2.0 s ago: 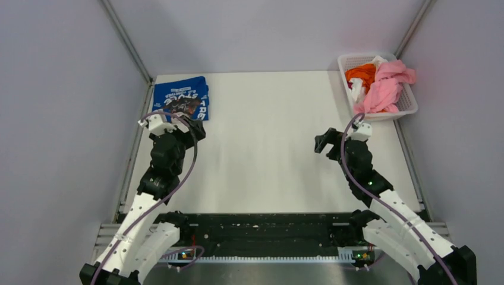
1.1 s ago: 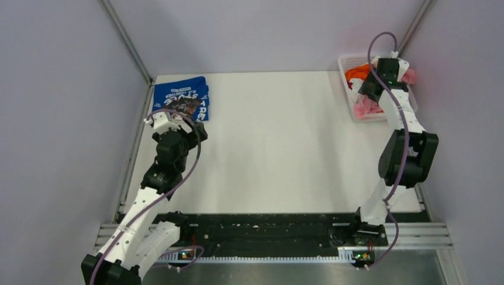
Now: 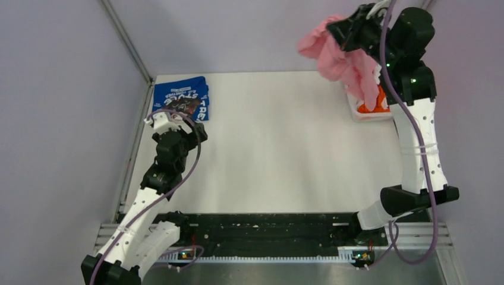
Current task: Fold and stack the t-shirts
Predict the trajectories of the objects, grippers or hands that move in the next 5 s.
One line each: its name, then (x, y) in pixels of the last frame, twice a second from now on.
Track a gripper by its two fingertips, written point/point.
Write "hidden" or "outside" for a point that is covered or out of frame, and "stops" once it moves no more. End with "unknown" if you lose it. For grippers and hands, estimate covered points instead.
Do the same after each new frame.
pink t-shirt: (345, 60) (236, 130) (252, 151) (256, 156) (256, 156) (255, 155) (252, 148) (253, 135) (252, 152) stops
robot's left gripper: (181, 134)/(201, 124) (177, 138)/(197, 127) (186, 142)/(205, 131) (198, 146)/(216, 135) (210, 140)/(222, 134) (217, 138)/(217, 138) (208, 119)/(208, 119) (183, 104)/(183, 104) (165, 92)/(165, 92) (207, 97)/(224, 91) (212, 108)/(230, 101)
robot's right gripper: (328, 24)/(328, 24) (260, 85)/(261, 85) (305, 127)/(328, 128) (290, 143)/(313, 139) (270, 141)/(285, 134) (272, 139)/(274, 138) (281, 117)/(281, 117) (305, 107)/(305, 107) (333, 89)/(333, 89) (321, 97)/(328, 97) (305, 108)/(326, 108)

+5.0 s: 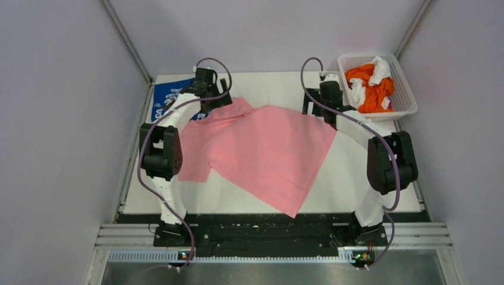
pink t-shirt: (255, 151) (255, 151) (257, 149) (275, 137) stops
robot's left gripper: (211, 109)/(230, 103) (217, 138)/(234, 130) (229, 142)/(246, 134) (247, 134)/(264, 127) (202, 162)/(222, 153) (196, 185)/(210, 178) (200, 185)/(209, 181) (209, 180)/(209, 180) (211, 180)/(211, 180) (211, 181)/(211, 181) (209, 175)/(209, 175)
robot's right gripper: (304, 108)/(326, 109) (284, 146)/(304, 146) (290, 131)/(309, 135) (307, 114)/(327, 119) (325, 125)/(345, 136) (322, 135)/(342, 146) (322, 137)/(343, 147) (324, 139)/(345, 149) (332, 169)/(346, 177) (335, 175)/(342, 179) (336, 173)/(336, 173)

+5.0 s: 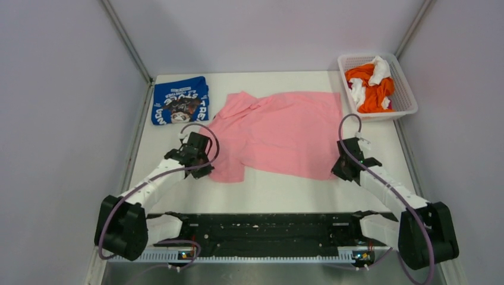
pink t-shirt: (275, 136) (264, 124) (245, 150) (244, 173) (260, 169) (263, 163) (265, 158) stops
robot's left gripper: (208, 172)/(208, 172) (179, 115)/(179, 115) (111, 92)/(111, 92) (106, 90)/(106, 90) (190, 78)/(190, 78) (211, 93)/(211, 93) (213, 86)/(230, 79) (224, 105)/(239, 97) (228, 112)/(237, 106) (231, 114)/(236, 110) (235, 108)/(237, 106)
robot's right gripper: (336, 172)/(336, 172) (354, 123)/(354, 123) (392, 102)/(392, 102) (390, 110)/(390, 110) (352, 112)/(353, 112) (338, 117)/(338, 117) (330, 97)/(343, 104) (313, 110)/(332, 116) (306, 121)/(325, 127) stops

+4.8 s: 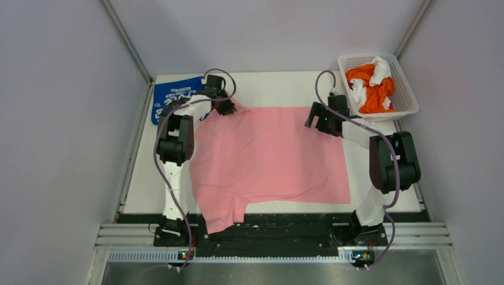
robot's left gripper: (233, 112)/(236, 110) (238, 106)/(239, 105) (233, 107)/(235, 106) (229, 113)/(232, 111) (232, 113)/(235, 111) (239, 109)/(239, 109) (241, 104)/(241, 104) (248, 87)/(248, 87) (254, 92)/(264, 84) (240, 88)/(256, 79) (239, 105)/(253, 94)

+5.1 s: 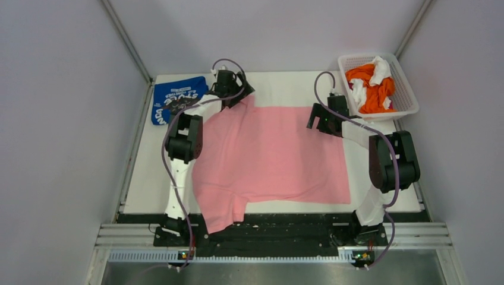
pink t-shirt: (265, 156) (265, 154) (265, 154) (265, 154) (267, 150) (271, 141) stops
robot's left gripper: (239, 101)/(253, 90) (247, 87)/(259, 76) (235, 85)/(251, 76) (223, 123)/(241, 116) (222, 116)/(239, 107) (225, 104)/(241, 95) (228, 122)/(248, 116) (211, 196)/(233, 195) (220, 213)/(232, 212) (228, 212)/(230, 212) (225, 208)/(225, 208)
robot's right gripper: (308, 125)/(328, 131) (309, 125)/(328, 131) (313, 121)/(333, 127) (307, 130)/(328, 135) (307, 124)/(326, 129) (310, 113)/(330, 117) (322, 121)/(343, 128) (326, 135)/(347, 144) (328, 136)/(349, 146) (330, 139)/(350, 150) (339, 145)/(358, 159)

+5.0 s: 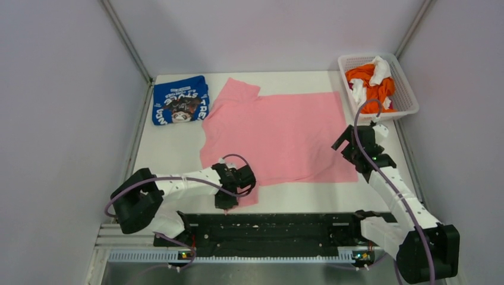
pink t-shirt: (271, 141) (271, 141) (271, 141) (271, 143) (271, 146) (272, 140) (273, 135) (275, 130) stops
robot's left gripper: (225, 208)/(225, 208) (225, 210)/(225, 210) (225, 210)/(225, 210) (223, 213)/(223, 213) (223, 218)/(223, 218) (236, 186)/(236, 186) (229, 142)/(229, 142) (222, 130)/(222, 130) (219, 123)/(224, 121) (212, 129)/(229, 119) (222, 157)/(237, 145)
robot's right gripper: (338, 144)/(357, 158) (347, 175)/(360, 189) (348, 174)/(355, 182) (351, 181)/(351, 181) (351, 186)/(351, 186) (348, 171)/(348, 171) (344, 146)/(344, 146) (343, 134)/(344, 134) (343, 130)/(345, 131) (329, 122)/(347, 133) (304, 139)/(322, 148)

